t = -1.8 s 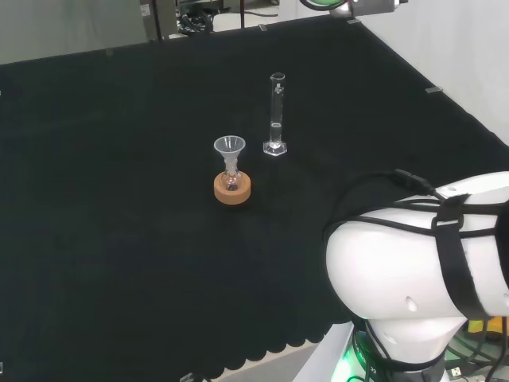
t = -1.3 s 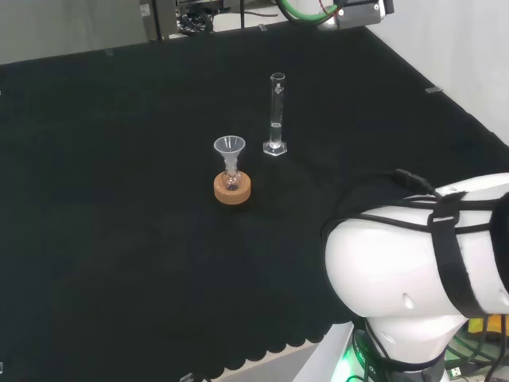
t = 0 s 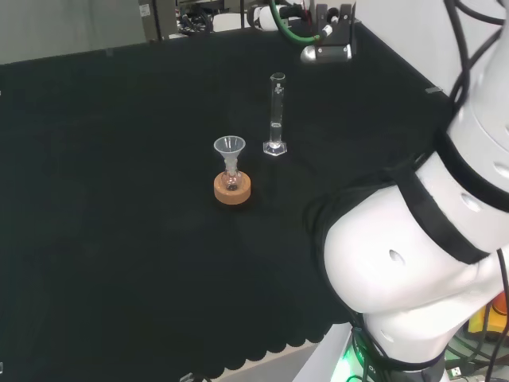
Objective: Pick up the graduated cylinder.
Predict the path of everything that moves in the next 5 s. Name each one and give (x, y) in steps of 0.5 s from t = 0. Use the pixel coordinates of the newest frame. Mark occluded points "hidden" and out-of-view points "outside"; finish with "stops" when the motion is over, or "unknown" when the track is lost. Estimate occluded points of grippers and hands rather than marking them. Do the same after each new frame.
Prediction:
robot's hand: (264, 8) (259, 5) (270, 18) outside outside (286, 48) (287, 67) (284, 83) (283, 100) (278, 107) (274, 111)

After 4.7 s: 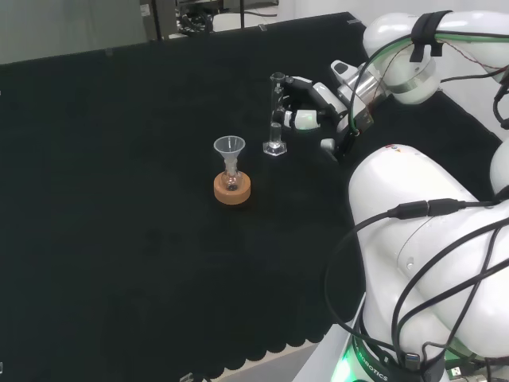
robot's hand: (276, 108) (271, 113) (265, 114) (263, 117) (264, 118) (263, 115) (267, 118) (263, 116) (264, 118) (268, 119) (270, 117)

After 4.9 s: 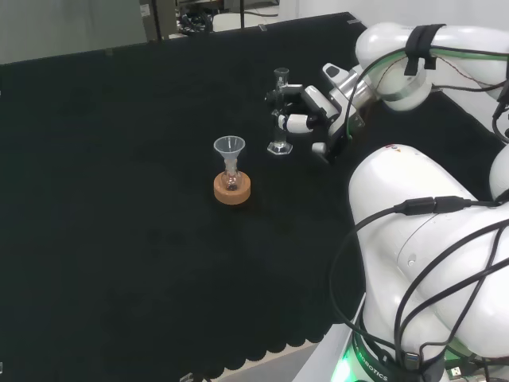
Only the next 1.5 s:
glass graduated cylinder: (281, 113) (282, 104) (283, 100) (281, 99)
robot's hand: (270, 117) (273, 111) (270, 107) (268, 105)

